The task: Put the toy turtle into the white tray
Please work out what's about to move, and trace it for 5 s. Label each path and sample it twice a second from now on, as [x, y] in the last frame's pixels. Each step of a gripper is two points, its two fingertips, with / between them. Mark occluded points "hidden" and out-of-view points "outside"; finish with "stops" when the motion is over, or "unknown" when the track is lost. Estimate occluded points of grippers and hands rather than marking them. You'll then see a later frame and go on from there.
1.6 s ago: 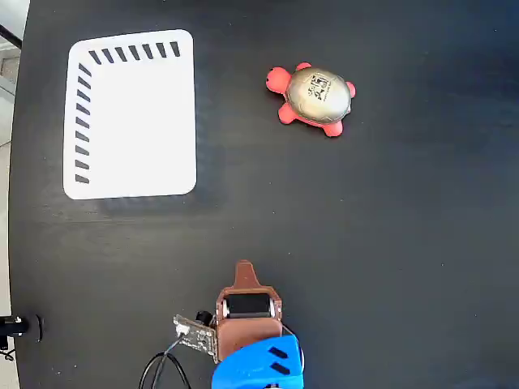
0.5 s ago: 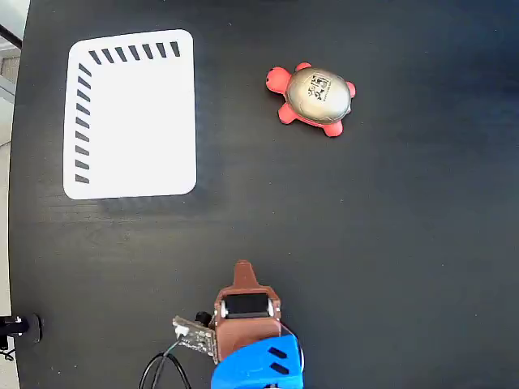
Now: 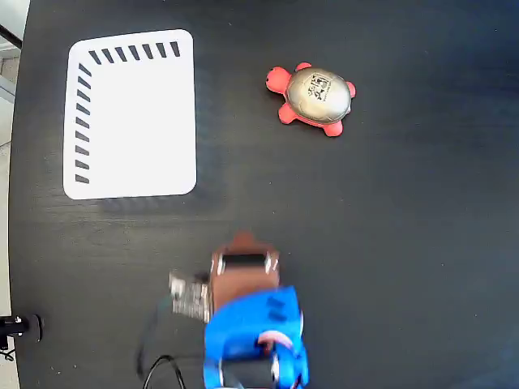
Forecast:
red toy turtle with gold shell: [313, 97] [313, 97] [313, 97] [313, 97] [313, 97] [313, 97] [313, 97] [313, 98] [313, 100] [299, 99] [272, 93]
brown gripper on blue arm: [244, 233]/[244, 239] [271, 172]/[269, 191] [298, 112]/[294, 142] [322, 62]/[316, 105] [337, 56]/[327, 112] [342, 53]/[329, 117] [335, 56]/[323, 121] [329, 61]/[318, 124] [326, 68]/[317, 124] [310, 72]/[304, 123] [278, 67]/[277, 118]

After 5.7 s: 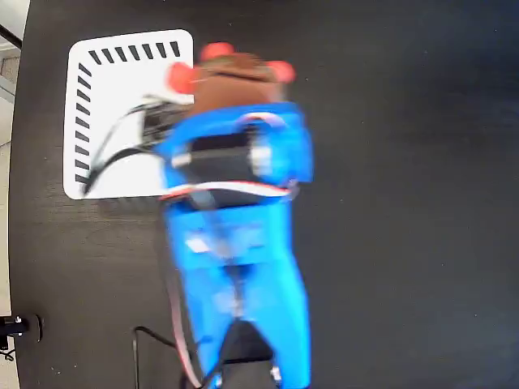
red toy turtle with gold shell: [232, 85] [141, 101] [119, 111] [125, 108] [138, 100] stops
brown gripper on blue arm: [232, 60]/[237, 111] [139, 73]/[153, 124] [116, 83]/[132, 132] [113, 79]/[129, 136] [116, 72]/[130, 136] [111, 98]/[118, 123] [166, 132]/[170, 142] [217, 194]/[219, 201] [240, 244]/[240, 249] [242, 262]/[243, 266] [243, 263]/[243, 267]

